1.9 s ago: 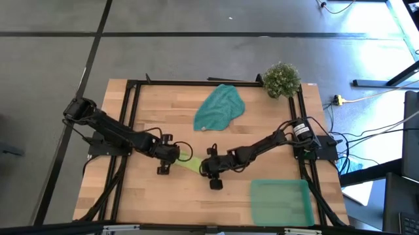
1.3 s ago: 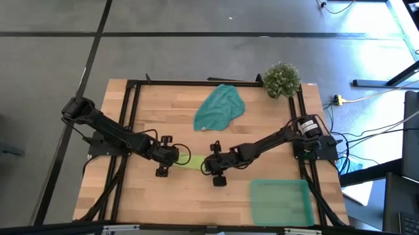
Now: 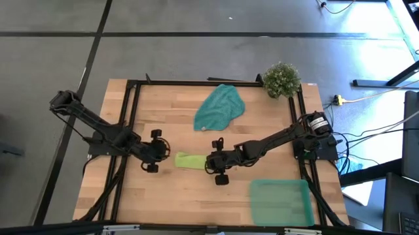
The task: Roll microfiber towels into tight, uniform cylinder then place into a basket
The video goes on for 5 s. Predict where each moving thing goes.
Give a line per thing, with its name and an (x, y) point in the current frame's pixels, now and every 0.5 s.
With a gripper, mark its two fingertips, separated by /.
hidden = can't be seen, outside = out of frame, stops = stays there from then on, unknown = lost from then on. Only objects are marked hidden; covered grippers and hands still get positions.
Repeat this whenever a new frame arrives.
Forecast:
robot's right gripper: (207, 168)/(206, 163) (205, 168)/(205, 163) (205, 168)/(205, 163) (204, 168)/(203, 163) (190, 171)/(189, 165) (188, 171)/(186, 165) (188, 168)/(187, 154) stops

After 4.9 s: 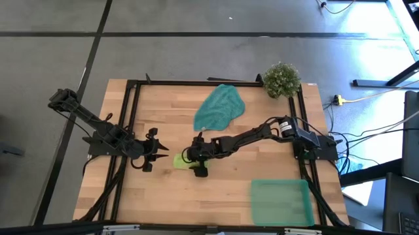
lime green rolled towel: (192, 162) (192, 158) (194, 158) (206, 164) (221, 172) (242, 185) (263, 198) (271, 199) (270, 194) stops
robot's right gripper: (191, 168)/(190, 152) (192, 165)/(192, 156) (192, 163)/(192, 161) (198, 163)/(198, 162) (222, 174)/(222, 173) (246, 191)/(247, 190) (264, 202)/(264, 201) (276, 201)/(277, 199) (268, 194)/(268, 192) (269, 196)/(269, 191) (268, 198)/(268, 186)

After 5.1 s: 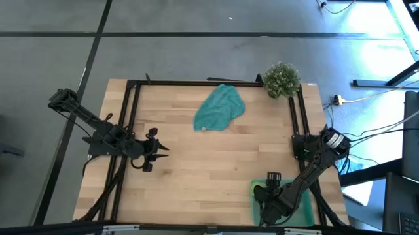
teal microfiber towel: (219, 109) (219, 109) (219, 109) (219, 109) (219, 109) (219, 109) (218, 111) (217, 112) (213, 117) (210, 120) (210, 121)
robot's left gripper: (169, 151)/(168, 155) (169, 151)/(168, 155) (169, 151)/(168, 156) (173, 149)/(173, 154) (185, 136)/(185, 140) (194, 128)/(194, 132) (196, 127)/(196, 131) (192, 130)/(192, 130) (189, 135)/(189, 135) (190, 132)/(190, 132) (193, 131)/(193, 131)
robot's right gripper: (268, 198)/(268, 186) (272, 196)/(273, 184) (271, 191)/(273, 179) (249, 174)/(254, 163) (235, 158)/(239, 146) (233, 156)/(237, 144) (233, 156)/(237, 144) (230, 158)/(234, 146) (214, 162)/(215, 151) (206, 149)/(211, 139) (204, 141)/(211, 132)

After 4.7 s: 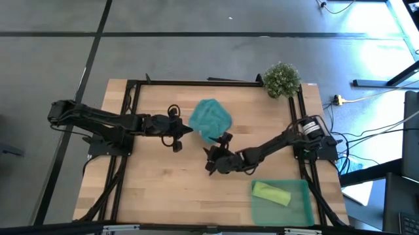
teal microfiber towel: (210, 120) (209, 121) (208, 122) (205, 125) (202, 129) (201, 129) (200, 129) (200, 130) (199, 132) stops
robot's left gripper: (193, 130)/(193, 130) (193, 131)/(193, 131) (190, 124)/(190, 124) (190, 124)/(190, 124) (190, 124)/(190, 124) (190, 123)/(190, 123) (190, 123)/(190, 123) (189, 124)/(189, 124) (183, 128)/(183, 128) (179, 136)/(179, 136) (179, 138)/(179, 138)
robot's right gripper: (204, 147)/(209, 137) (206, 138)/(213, 130) (211, 138)/(220, 132) (210, 140)/(219, 133) (206, 146)/(214, 138) (197, 157)/(204, 148) (193, 145)/(201, 138) (198, 140)/(207, 135) (200, 146)/(210, 141) (200, 150)/(210, 145) (196, 153)/(206, 147)

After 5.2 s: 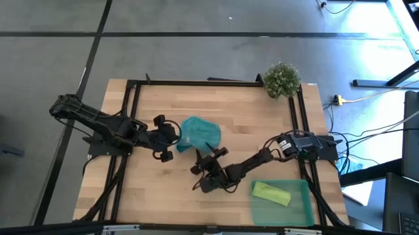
teal microfiber towel: (198, 134) (198, 134) (198, 134) (198, 134) (196, 137) (195, 122) (201, 109) (202, 123) (203, 144) (199, 148) (201, 116)
robot's left gripper: (179, 138)/(179, 138) (179, 138)/(179, 138) (179, 138)/(179, 138) (179, 138)/(179, 138) (176, 126)/(176, 126) (171, 103)/(171, 103) (170, 87)/(170, 87) (175, 112)/(175, 112) (170, 145)/(170, 145) (171, 139)/(171, 139) (174, 100)/(174, 100)
robot's right gripper: (197, 149)/(206, 142) (200, 147)/(210, 142) (200, 146)/(209, 141) (202, 144)/(203, 144) (199, 143)/(199, 143) (209, 115)/(209, 115) (210, 98)/(211, 98) (213, 125)/(213, 125) (210, 159)/(211, 158) (212, 147)/(212, 147) (220, 105)/(220, 105)

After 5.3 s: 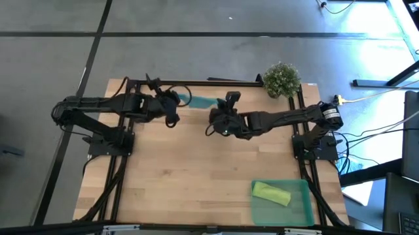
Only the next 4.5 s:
teal microfiber towel: (198, 102) (205, 132) (204, 139) (203, 146) (202, 153) (201, 157) (200, 160) (200, 159) (200, 155) (201, 152)
robot's left gripper: (175, 94)/(175, 94) (173, 123)/(173, 123) (168, 144)/(168, 144) (164, 165)/(164, 165) (161, 167)/(161, 167) (161, 166)/(161, 166) (162, 166)/(162, 166) (162, 166)/(162, 166) (163, 164)/(163, 164) (168, 148)/(168, 148)
robot's right gripper: (218, 100)/(218, 100) (215, 136)/(215, 135) (209, 159)/(209, 159) (204, 174)/(204, 174) (205, 174)/(205, 173) (210, 190)/(208, 184) (214, 203)/(212, 198) (214, 199)/(213, 196) (212, 187)/(212, 187) (218, 165)/(218, 165)

